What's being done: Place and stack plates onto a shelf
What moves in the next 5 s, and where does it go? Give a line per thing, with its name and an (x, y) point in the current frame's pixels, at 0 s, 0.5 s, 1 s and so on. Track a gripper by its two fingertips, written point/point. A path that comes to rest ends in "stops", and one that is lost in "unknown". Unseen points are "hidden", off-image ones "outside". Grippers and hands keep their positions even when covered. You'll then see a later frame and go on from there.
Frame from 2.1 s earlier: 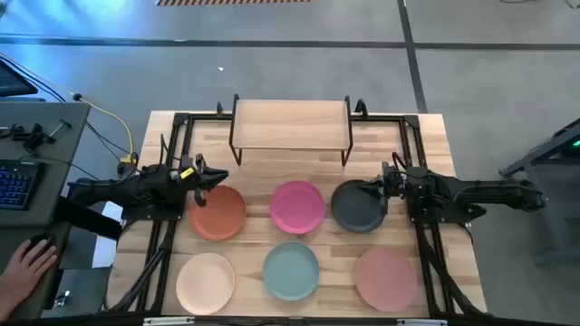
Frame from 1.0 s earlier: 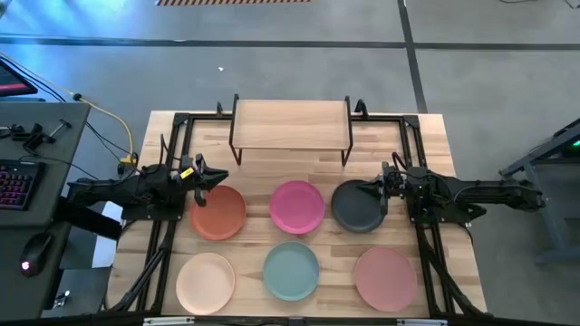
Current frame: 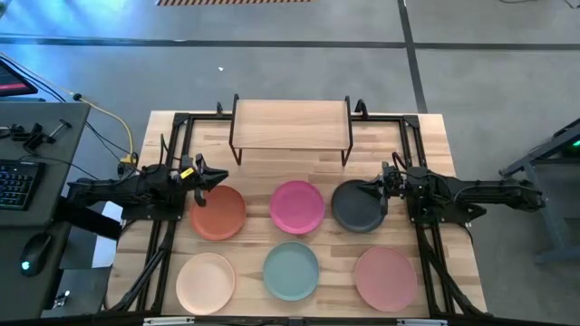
robot's left gripper: (228, 173)/(228, 175) (228, 173)/(228, 175) (228, 173)/(228, 175) (228, 173)/(228, 175) (226, 170)/(226, 171) (211, 151)/(211, 152) (222, 141)/(224, 147) (226, 148)/(227, 154) stops
robot's right gripper: (357, 187)/(357, 187) (357, 187)/(357, 187) (357, 187)/(357, 187) (379, 143)/(379, 143) (379, 144)/(379, 144) (359, 144)/(359, 144) (332, 167)/(333, 164) (326, 193)/(333, 188) (313, 198)/(322, 193) (319, 195)/(320, 194) (317, 196)/(317, 196)

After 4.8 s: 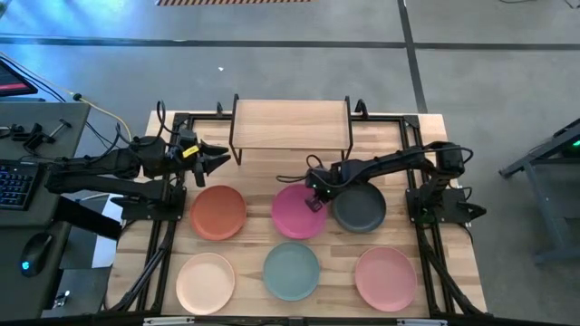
magenta plate: (299, 211) (301, 206) (297, 177) (315, 119) (323, 120) (319, 123) stops
robot's left gripper: (229, 150)/(231, 156) (229, 150)/(231, 156) (229, 150)/(231, 156) (229, 150)/(231, 155) (229, 149)/(231, 155) (228, 148)/(230, 154) (228, 148)/(230, 154) (227, 145)/(230, 151) (229, 150)/(231, 156) (229, 149)/(231, 155) (225, 194)/(226, 199)
robot's right gripper: (319, 197)/(319, 197) (318, 183)/(318, 183) (318, 153)/(318, 153) (338, 106)/(338, 106) (345, 107)/(345, 107) (344, 109)/(345, 109) (342, 107)/(349, 104) (334, 115)/(339, 109) (343, 148)/(344, 142) stops

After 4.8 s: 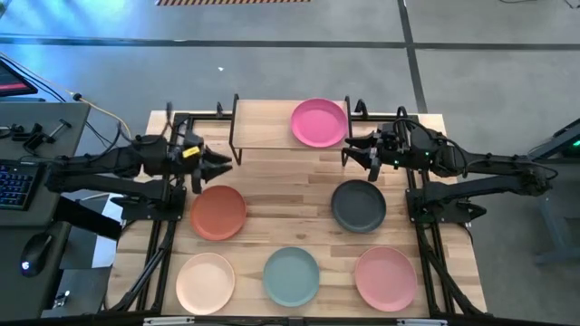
terracotta plate: (217, 213) (218, 213) (218, 213) (217, 211) (215, 209) (216, 209) (233, 206) (260, 175) (262, 123) (260, 120) (266, 125)
robot's left gripper: (233, 161)/(233, 167) (212, 218)/(213, 225) (202, 235)/(202, 244) (205, 229)/(204, 238) (206, 232)/(205, 238) (206, 234)/(206, 235) (225, 229)/(225, 229) (253, 206)/(253, 206) (256, 151)/(256, 151) stops

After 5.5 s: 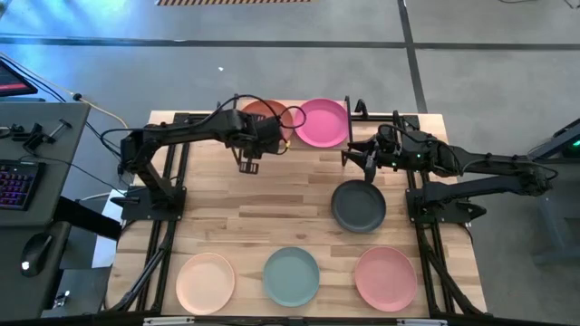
robot's left gripper: (259, 145)/(258, 150) (257, 138)/(260, 147) (269, 150)/(271, 158) (263, 154)/(264, 163) (254, 152)/(255, 161) (251, 149)/(252, 158) stops
robot's right gripper: (344, 152)/(347, 145) (344, 152)/(347, 145) (343, 153)/(346, 146) (343, 152)/(346, 145) (343, 152)/(346, 145) (343, 163)/(345, 158) (376, 219)/(384, 218) (379, 214)/(388, 215) (379, 212)/(387, 213) (383, 211)/(383, 211) (377, 211)/(377, 211)

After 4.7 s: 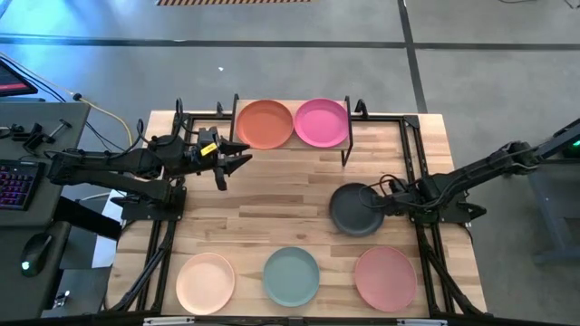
magenta plate: (322, 123) (322, 123) (322, 123) (322, 122) (323, 121) (323, 117) (323, 113) stops
black plate: (357, 209) (353, 216) (341, 195) (330, 174) (318, 154) (312, 177) (306, 200) (303, 214) stops
robot's right gripper: (382, 211)/(382, 211) (379, 209)/(379, 209) (374, 202)/(374, 202) (355, 160)/(355, 160) (344, 116)/(344, 116) (346, 112)/(346, 112) (352, 144)/(352, 144) (343, 193)/(343, 192) (327, 197)/(330, 192) (331, 211)/(336, 206) (328, 205)/(334, 203)

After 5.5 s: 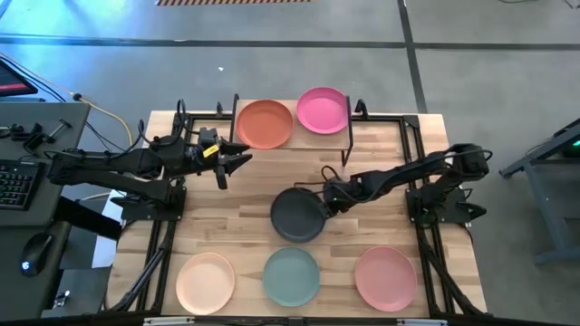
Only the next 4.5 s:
black plate: (298, 215) (297, 215) (297, 215) (300, 219) (306, 212) (310, 199) (310, 163) (325, 99) stops
robot's right gripper: (324, 211)/(330, 209) (320, 211)/(326, 209) (317, 213)/(322, 211) (322, 213)/(322, 213) (325, 191)/(325, 191) (331, 190)/(331, 190) (334, 147)/(334, 147) (350, 91)/(350, 91) (356, 92)/(356, 92) (349, 95)/(349, 95)

